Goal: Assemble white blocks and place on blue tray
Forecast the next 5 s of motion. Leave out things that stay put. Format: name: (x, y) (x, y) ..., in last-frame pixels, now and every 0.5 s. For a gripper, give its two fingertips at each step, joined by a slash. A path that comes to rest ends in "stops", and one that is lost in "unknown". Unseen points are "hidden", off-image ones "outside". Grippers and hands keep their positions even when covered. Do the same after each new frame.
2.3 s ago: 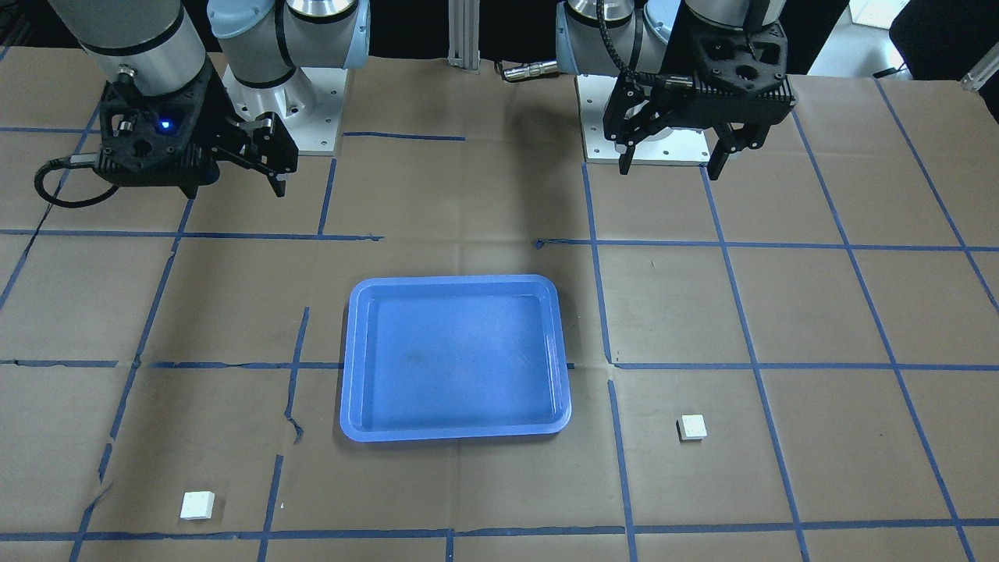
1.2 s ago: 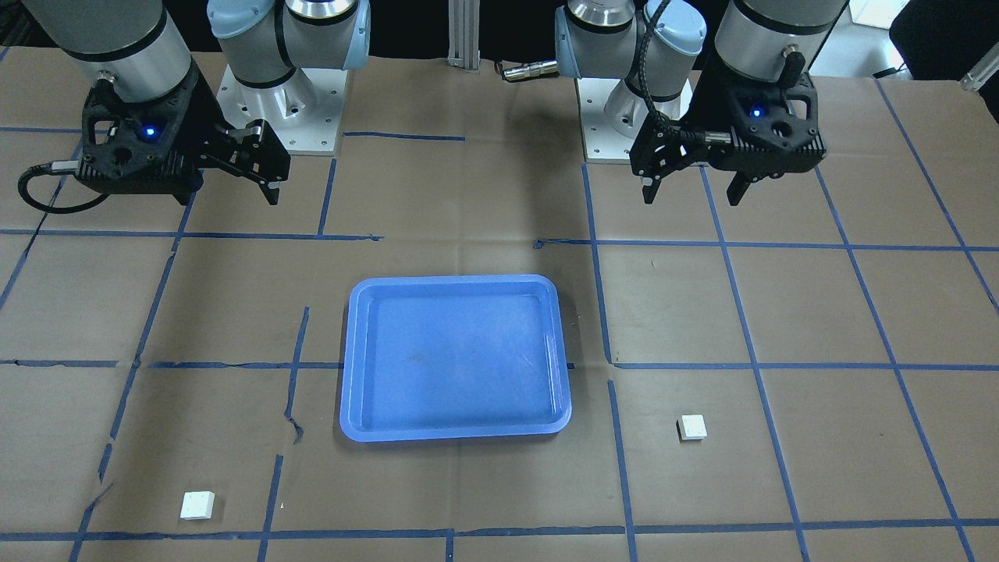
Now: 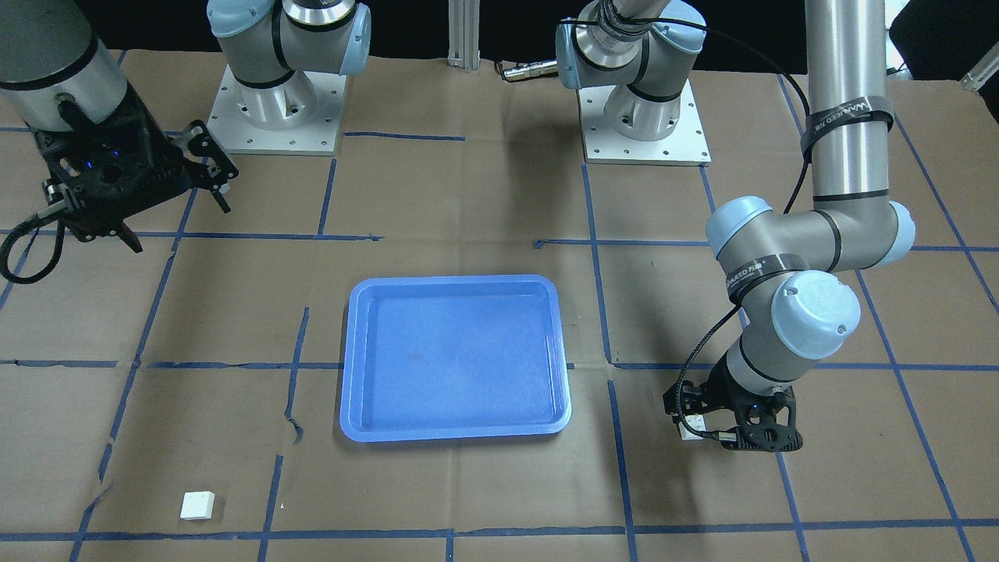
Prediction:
white block: (692, 426) (692, 426) (679, 422) (665, 417) (618, 399) (542, 369) (472, 342) stops
white block: (197, 504) (197, 504) (197, 504) (197, 504) (197, 504) (197, 504) (197, 504) (197, 504) (188, 495) (177, 483) (195, 459)
robot's left gripper: (734, 418)/(676, 416) (723, 424)/(671, 423) (711, 427)/(678, 425) (703, 428)/(681, 425) (603, 399)/(582, 389) (507, 362)/(498, 344) (477, 353)/(475, 333) (474, 356)/(473, 336) (476, 363)/(473, 314) (509, 310)/(498, 256) (582, 243)/(547, 194)
robot's right gripper: (224, 212)/(143, 247) (167, 266)/(107, 331) (102, 359)/(64, 442) (118, 424)/(95, 508) (147, 453)/(127, 530) (178, 465)/(160, 536) (194, 467)/(181, 535) (201, 467)/(189, 530) (203, 487)/(198, 513) (185, 489)/(179, 516) (187, 444)/(180, 472)

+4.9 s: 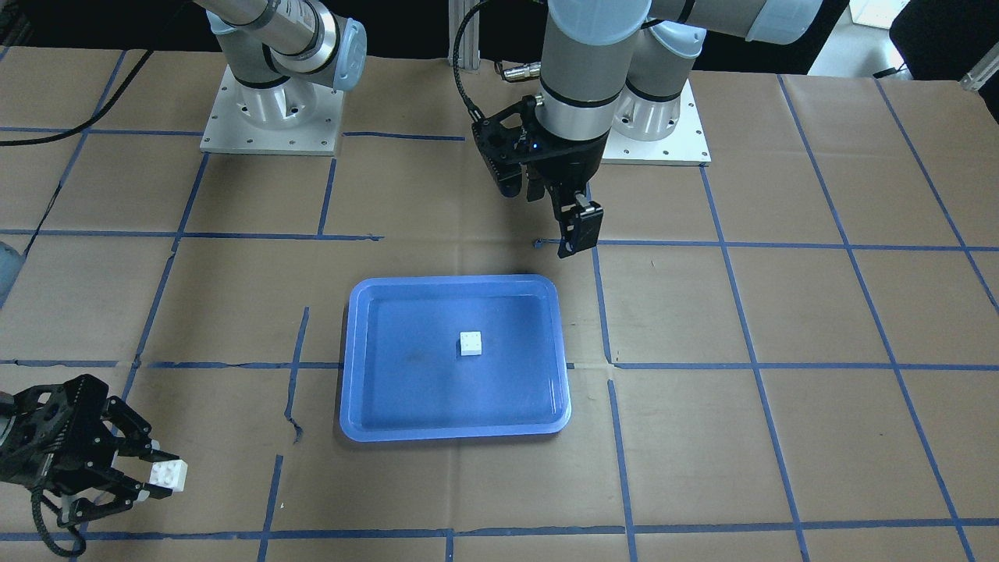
white block: (169, 475) (260, 419) (352, 363) (407, 340) (434, 343) (441, 343) (445, 342) (448, 342) stops
robot's left gripper: (563, 256)/(535, 204) (635, 220)/(579, 180) (681, 187)/(605, 172) (694, 180)/(615, 172) (701, 179)/(623, 173) (717, 156)/(638, 152) (737, 155)/(660, 152) stops
robot's right gripper: (177, 464)/(171, 492) (246, 386)/(241, 412) (356, 341)/(352, 363) (427, 327)/(424, 346) (441, 337)/(439, 355) (445, 337)/(443, 356) (450, 335)/(448, 353) stops

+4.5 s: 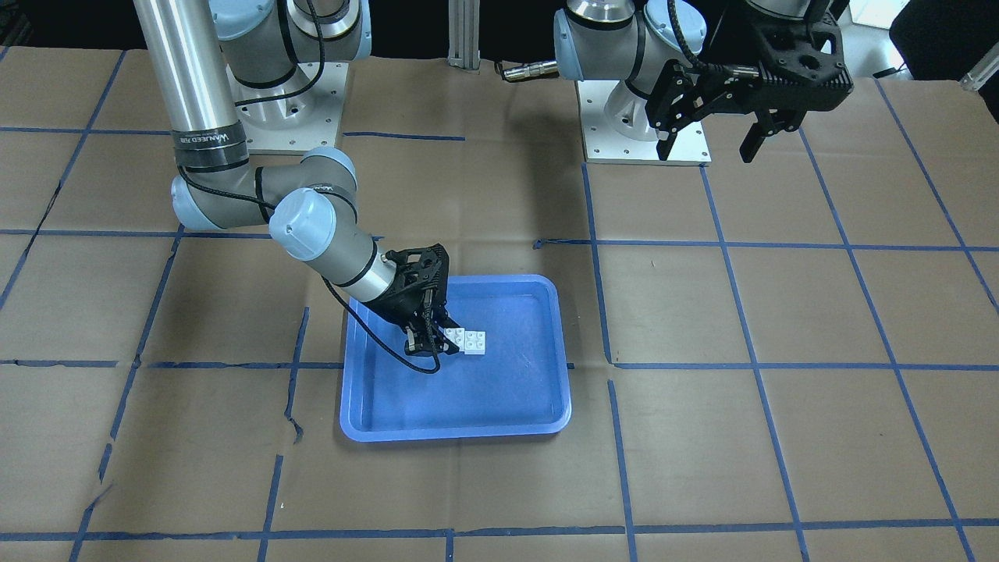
robot's left gripper: (739, 159)/(663, 157) (739, 159)/(663, 157) (740, 159)/(663, 157) (740, 159)/(663, 157) (740, 159)/(664, 157) (740, 159)/(664, 157) (741, 159)/(664, 157) (740, 160)/(664, 158) (738, 164)/(662, 162) (741, 169)/(664, 166) (732, 180)/(658, 178)
robot's right gripper: (456, 332)/(455, 350) (456, 332)/(455, 351) (456, 333)/(455, 351) (456, 332)/(455, 353) (457, 331)/(455, 353) (455, 324)/(451, 360) (450, 326)/(441, 377) (415, 328)/(395, 384) (351, 333)/(303, 385) (312, 316)/(245, 350) (241, 282)/(159, 293)

